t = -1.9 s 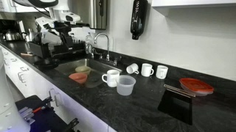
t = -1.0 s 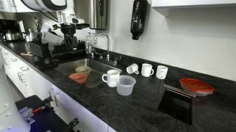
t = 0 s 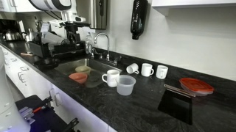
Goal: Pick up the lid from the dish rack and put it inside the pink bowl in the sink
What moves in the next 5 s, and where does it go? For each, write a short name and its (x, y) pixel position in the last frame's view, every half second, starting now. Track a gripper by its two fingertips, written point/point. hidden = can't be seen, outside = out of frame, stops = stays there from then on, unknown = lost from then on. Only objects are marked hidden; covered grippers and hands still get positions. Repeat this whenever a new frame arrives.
gripper: (78, 49)/(72, 46) (78, 44)/(71, 42) (78, 44)/(72, 42) (75, 42)/(69, 39) (74, 38)/(66, 36) (77, 39)/(69, 37) (76, 38)/(68, 36) (72, 37)/(64, 34) (70, 38)/(61, 35) (71, 42)/(63, 39) (70, 43)/(62, 40)

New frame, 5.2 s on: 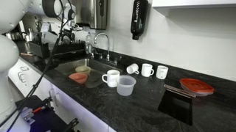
small clear round lid: (65, 43) (65, 43) (65, 43) (66, 42) (69, 39) (73, 42) (76, 49) (79, 56) (81, 59) (81, 61) (80, 65)
gripper: (70, 44)/(63, 41) (67, 43)/(63, 42) (65, 42)/(63, 41) (67, 40)/(65, 39) (71, 37)/(68, 36) (73, 39)/(70, 39) (74, 46)/(72, 46) (78, 55)/(75, 55) (80, 59)/(78, 59) (80, 59)/(78, 59) (80, 67)/(78, 67)

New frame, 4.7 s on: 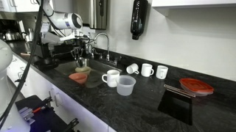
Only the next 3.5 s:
small clear round lid: (81, 62) (79, 68) (77, 72) (76, 74) (77, 75) (78, 77) stops
gripper: (80, 62)/(78, 62) (80, 68)/(77, 68) (79, 72)/(76, 72) (78, 74)/(75, 74) (77, 76)/(74, 76) (81, 74)/(73, 73) (83, 70)/(74, 69) (81, 68)/(72, 66)

